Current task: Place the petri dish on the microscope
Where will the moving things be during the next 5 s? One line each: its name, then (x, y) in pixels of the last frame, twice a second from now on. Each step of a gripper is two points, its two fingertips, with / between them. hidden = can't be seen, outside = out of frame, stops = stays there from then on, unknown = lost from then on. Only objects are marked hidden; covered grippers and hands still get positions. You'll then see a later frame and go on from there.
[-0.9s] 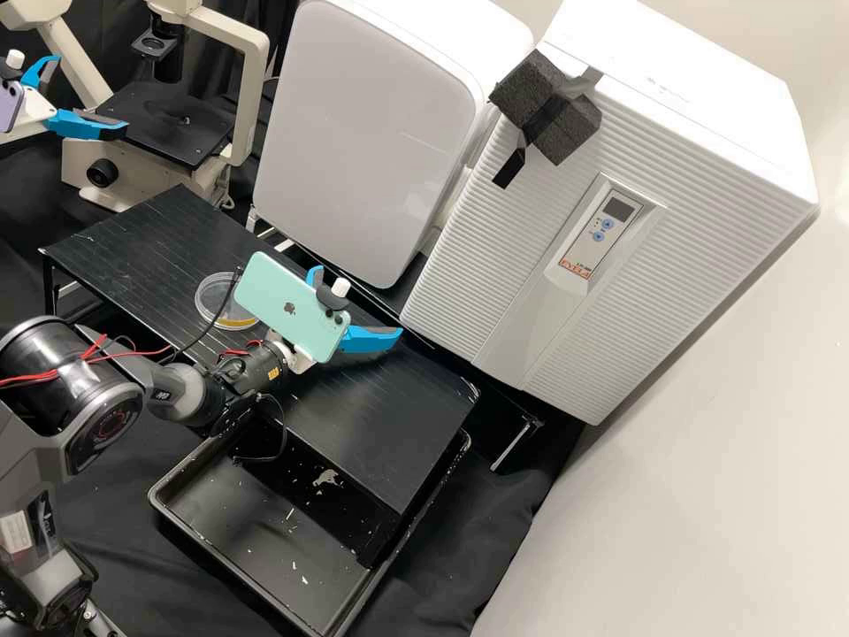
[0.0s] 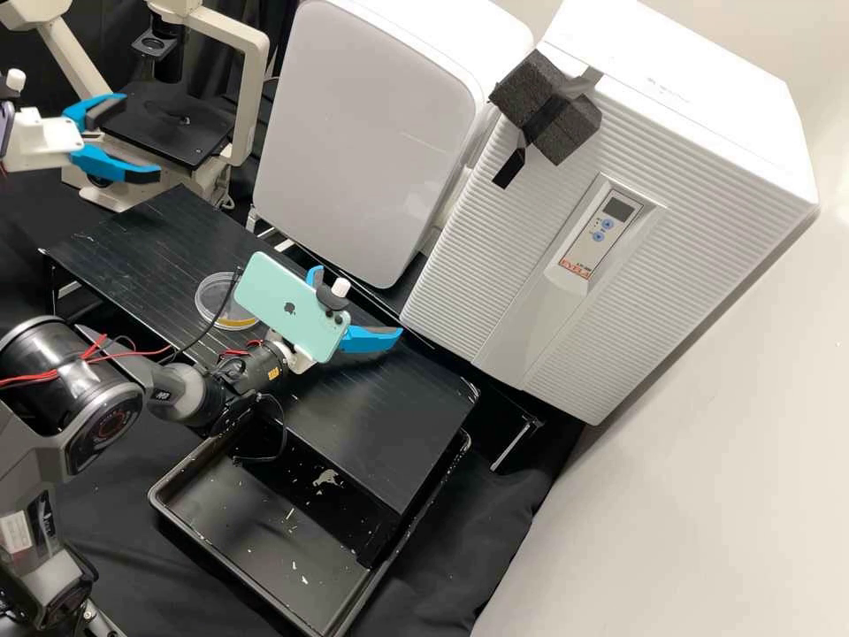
left gripper: (126, 96)/(161, 171) (178, 183)/(170, 263) (207, 230)/(182, 311) (222, 248)/(199, 328) (236, 252)/(216, 332) (242, 255)/(222, 333) (245, 259)/(226, 337) (248, 260)/(229, 338) (250, 259)/(230, 333) (250, 262)/(234, 328) (251, 265)/(236, 325)

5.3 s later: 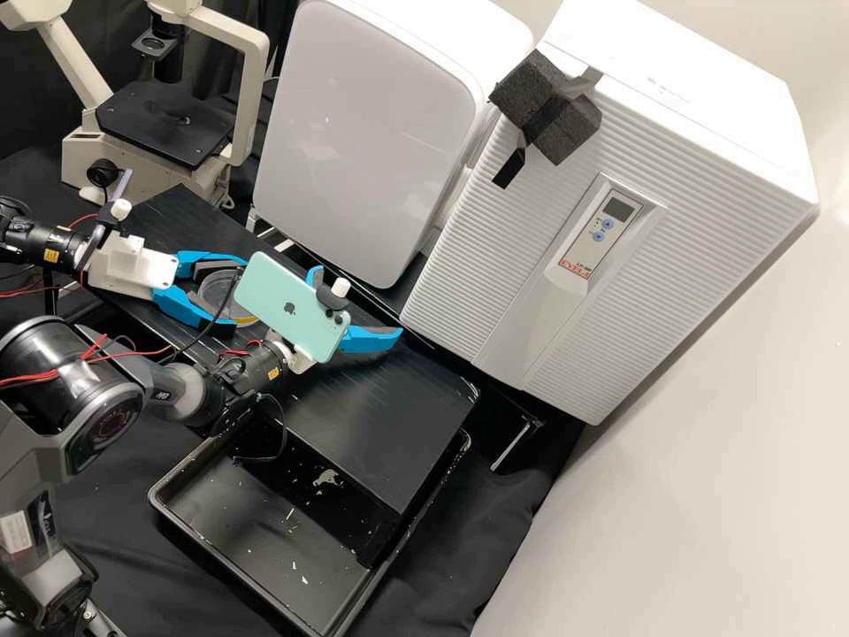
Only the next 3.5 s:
clear petri dish: (231, 299) (207, 250) (157, 165) (157, 141) (158, 118) (160, 112) stops
left gripper: (251, 265)/(236, 324) (219, 216)/(215, 273) (155, 134)/(176, 183) (150, 111)/(181, 158) (146, 88)/(185, 132) (143, 84)/(187, 129) stops

